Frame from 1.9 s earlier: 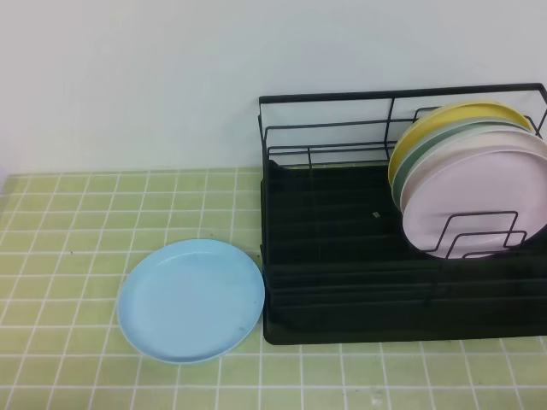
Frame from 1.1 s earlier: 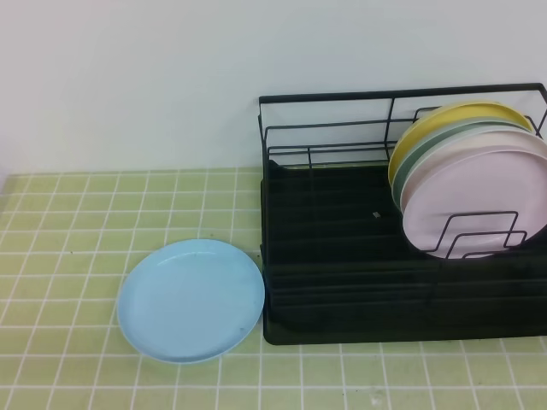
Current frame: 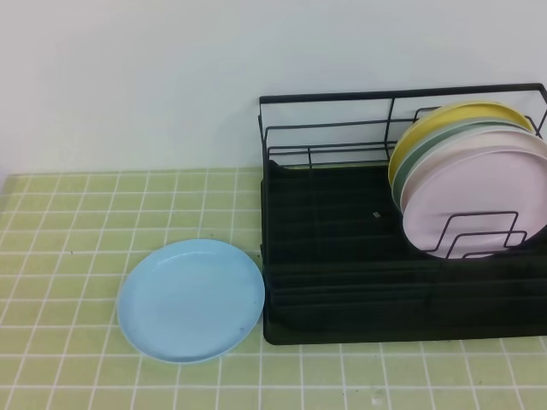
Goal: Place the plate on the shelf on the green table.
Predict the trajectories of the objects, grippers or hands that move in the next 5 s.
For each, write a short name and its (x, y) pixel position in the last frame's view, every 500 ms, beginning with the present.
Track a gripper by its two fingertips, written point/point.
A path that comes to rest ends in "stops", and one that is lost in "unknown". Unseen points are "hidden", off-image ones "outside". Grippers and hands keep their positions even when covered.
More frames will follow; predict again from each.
light blue plate: (191, 301) (191, 301) (191, 301) (191, 301) (191, 301) (191, 301) (191, 301) (191, 301) (190, 303) (153, 234) (245, 120)
left gripper: outside outside outside outside (133, 241)/(127, 245) (146, 269)/(126, 275) (147, 287)/(126, 290) (146, 293)/(131, 296) (138, 291)/(129, 294) (90, 215)/(85, 219) (158, 85)/(153, 96)

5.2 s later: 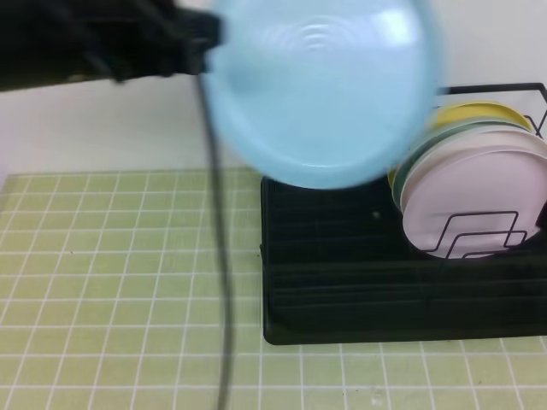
light blue plate: (323, 75) (486, 101) (529, 70) (528, 53) (535, 115) (511, 145) (495, 167) (490, 189) (485, 202) (485, 207) (484, 214)
left gripper: (222, 31)/(217, 46) (380, 21)/(374, 40) (454, 15)/(426, 49) (470, 15)/(444, 56) (224, 0)/(185, 63) (128, 63)/(118, 134) (54, 117)/(65, 219) (23, 93)/(44, 201) (20, 89)/(44, 197) (16, 83)/(37, 191) (0, 68)/(13, 175)
right gripper: outside outside outside outside outside outside (531, 140)/(534, 144) (522, 162)/(526, 163) (515, 174)/(519, 173) (516, 176)/(520, 171) (524, 165)/(529, 142)

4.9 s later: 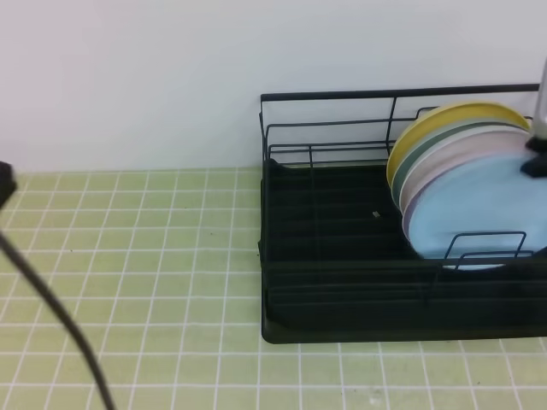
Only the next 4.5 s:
light blue plate: (485, 213) (479, 221) stops
right gripper: (521, 169)/(526, 146) (534, 150)/(540, 125) outside outside outside outside outside outside outside outside

